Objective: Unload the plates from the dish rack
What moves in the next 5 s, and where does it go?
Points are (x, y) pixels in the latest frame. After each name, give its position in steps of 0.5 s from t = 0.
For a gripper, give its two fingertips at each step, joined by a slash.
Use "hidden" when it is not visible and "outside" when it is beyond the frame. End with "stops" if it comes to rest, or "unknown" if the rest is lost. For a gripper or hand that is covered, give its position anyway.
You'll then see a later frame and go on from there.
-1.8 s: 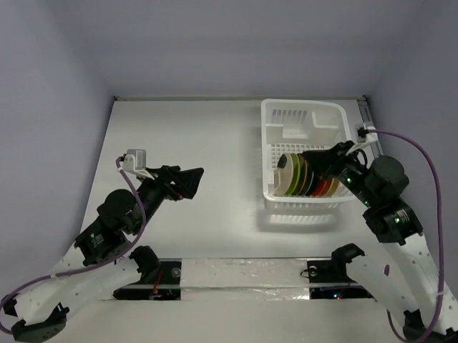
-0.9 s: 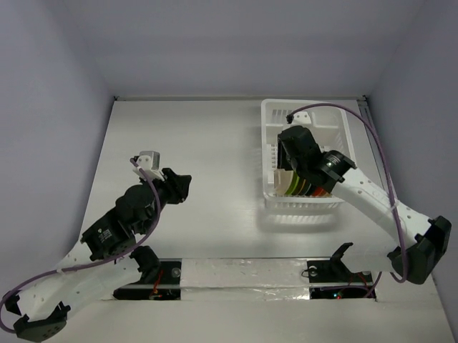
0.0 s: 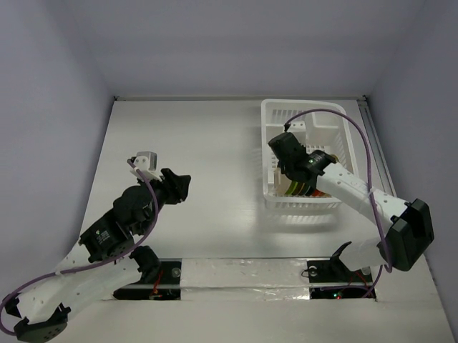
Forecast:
cream plate with black patch: (284, 174) (284, 174) (286, 154) (232, 155) (207, 162) (199, 172) (192, 182) stops
lime green plate: (291, 174) (291, 174) (291, 174) (291, 174) (291, 174) (291, 174) (291, 174) (291, 174) (291, 174) (291, 174) (294, 165)
left gripper: (190, 177)/(186, 195) (190, 176)/(186, 195) (190, 176)/(186, 195) (180, 173)/(177, 193) (176, 171)/(173, 191) stops
right gripper: (279, 167)/(289, 169) (281, 164)/(287, 165) (286, 146)/(290, 148) (242, 146)/(246, 150) (221, 153)/(225, 158) (216, 163)/(219, 169) (220, 165)/(223, 173) (285, 167)/(295, 169) (289, 170)/(298, 171) (288, 166)/(294, 167) (292, 157)/(297, 158)

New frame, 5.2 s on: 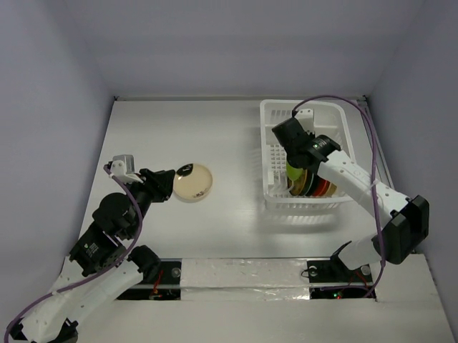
lime green plate: (295, 161) (259, 137) (195, 169) (194, 177) (192, 182) stops
yellow patterned plate with brown rim: (298, 174) (298, 174) (298, 174) (298, 174) (298, 174) (298, 174) (298, 174) (298, 174) (298, 174) (292, 165) (276, 148)
right gripper: (293, 152)/(298, 154) (273, 136)/(276, 141) (208, 161)/(212, 166) (202, 168)/(212, 172) (209, 169)/(221, 172) (273, 159)/(284, 163) (299, 166)/(308, 168) (297, 166)/(307, 169) (297, 166)/(304, 167) (294, 158)/(299, 160) (288, 144)/(291, 149)

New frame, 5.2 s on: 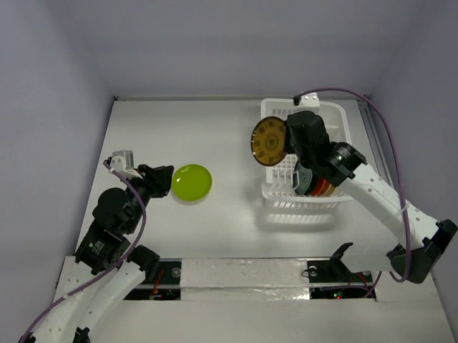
yellow patterned plate with brown rim: (270, 141) (225, 161) (193, 180) stops
blue patterned plate: (304, 174) (304, 174) (304, 174) (304, 174) (304, 174) (304, 174) (305, 173) (306, 167) (293, 149) (230, 148) (198, 171)
right gripper: (285, 139)/(288, 144) (236, 156)/(241, 161) (207, 171)/(214, 175) (235, 165)/(243, 169) (266, 165)/(274, 167) (290, 166)/(299, 168) (301, 163)/(308, 165) (303, 157)/(308, 158) (295, 143)/(299, 145) (245, 143)/(248, 148) (214, 163)/(218, 167)

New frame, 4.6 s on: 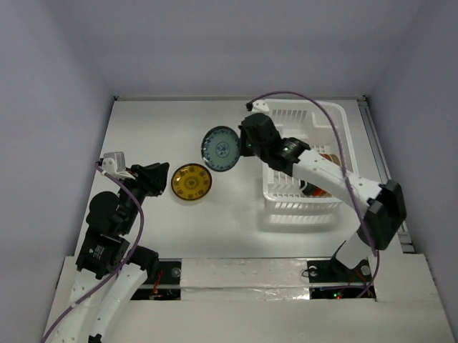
blue patterned plate: (221, 149) (195, 174) (192, 179) (190, 182) (190, 182) (190, 182) (190, 182) (190, 182) hidden hidden hidden
black plate: (311, 174) (311, 174) (311, 174) (311, 174) (311, 174) (311, 174) (310, 173) (309, 164) (285, 163) (243, 171) (202, 179)
right gripper: (238, 144)/(240, 149) (210, 166)/(214, 170) (230, 165)/(236, 169) (277, 169)/(286, 171) (306, 170)/(315, 172) (307, 169)/(316, 170) (307, 165)/(314, 166) (307, 155)/(312, 156) (285, 154)/(291, 156) (250, 163)/(255, 165) (214, 171)/(220, 175)

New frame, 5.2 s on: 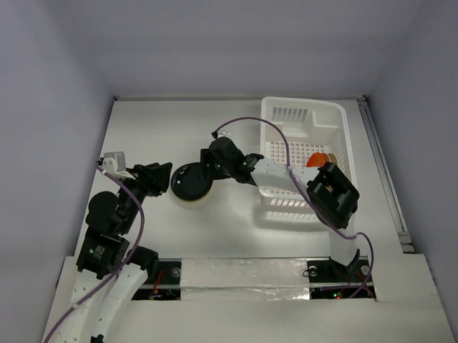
orange plate: (316, 174) (316, 174) (316, 174) (316, 174) (316, 174) (316, 172) (318, 168) (305, 158) (271, 139) (200, 176) (193, 181)
right gripper: (202, 173)/(213, 177) (239, 162)/(249, 166) (310, 170)/(319, 172) (312, 168)/(321, 170) (311, 166)/(320, 168) (314, 163)/(319, 164) (315, 158)/(320, 158) (305, 150)/(310, 153) (283, 139)/(286, 144) (216, 166)/(218, 171) (203, 173)/(214, 176)

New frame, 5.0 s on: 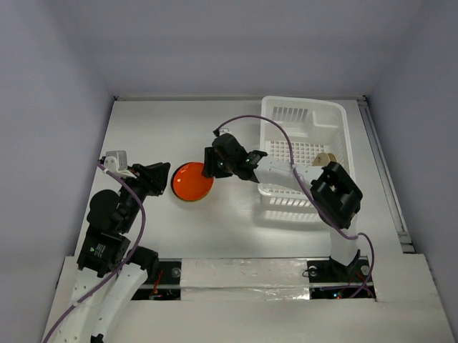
cream plate with small floral motifs: (321, 174) (321, 174) (321, 174) (321, 174) (322, 170) (323, 164) (323, 159) (306, 144) (222, 146) (194, 171) (194, 179)
right gripper: (203, 173)/(214, 177) (248, 154)/(250, 166) (283, 160)/(288, 167) (317, 166)/(326, 168) (320, 161)/(327, 162) (319, 155)/(325, 156) (319, 149)/(324, 150) (305, 136)/(309, 137) (239, 141)/(242, 147) (210, 165)/(214, 169) (203, 175)/(211, 179)

